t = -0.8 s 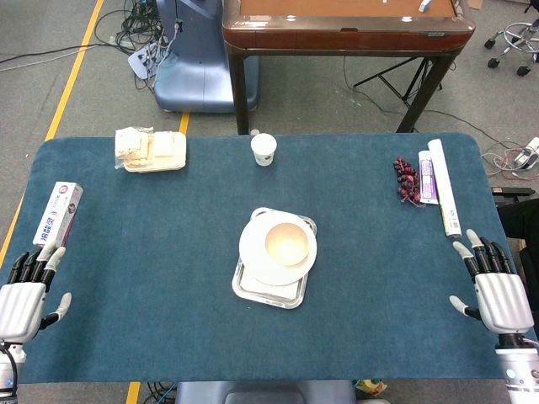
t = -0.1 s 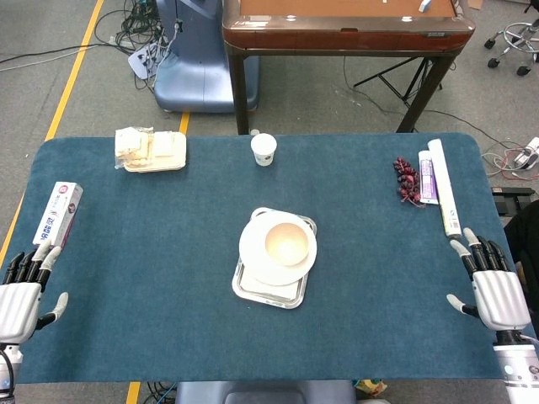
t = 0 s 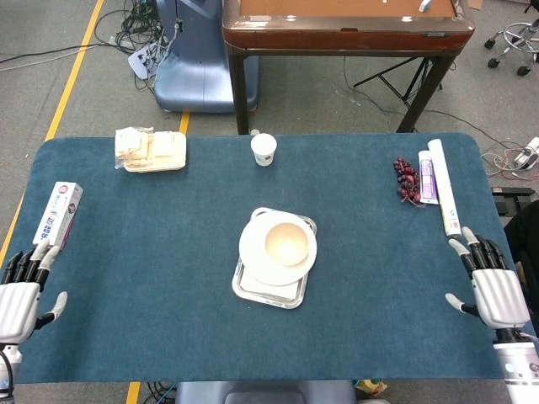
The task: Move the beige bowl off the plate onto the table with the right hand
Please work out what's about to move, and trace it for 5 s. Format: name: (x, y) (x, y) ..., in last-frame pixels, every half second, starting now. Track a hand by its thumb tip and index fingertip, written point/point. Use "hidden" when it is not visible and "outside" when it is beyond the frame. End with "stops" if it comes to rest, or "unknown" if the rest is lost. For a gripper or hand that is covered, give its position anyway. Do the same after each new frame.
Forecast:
beige bowl: (286, 244) (286, 244) (286, 244) (286, 244) (286, 244) (286, 244) (286, 244) (284, 245) (279, 246) (282, 242) (306, 243)
left hand: (64, 293)/(57, 247) (62, 290)/(54, 246) (58, 290)/(48, 244) (51, 288)/(39, 243) (46, 288)/(33, 242) (44, 288)/(31, 242) (42, 288)/(27, 242) (39, 289)/(24, 242) (40, 289)/(25, 242) (43, 290)/(29, 243) (45, 290)/(33, 243)
right hand: (446, 295)/(450, 241) (431, 284)/(426, 229) (396, 268)/(383, 215) (359, 264)/(340, 215) (335, 265)/(312, 218) (324, 263)/(299, 218) (311, 263)/(285, 220) (295, 266)/(269, 224) (283, 268)/(263, 225) (286, 264)/(265, 218) (311, 266)/(290, 218)

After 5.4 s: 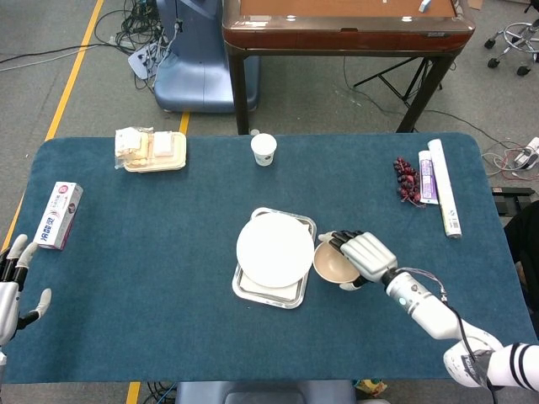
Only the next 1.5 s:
beige bowl: (336, 262) (347, 268) (360, 274) (366, 274)
right hand: (341, 286)/(320, 237) (352, 292)/(331, 245) (360, 297)/(339, 248) (370, 295)/(349, 243)

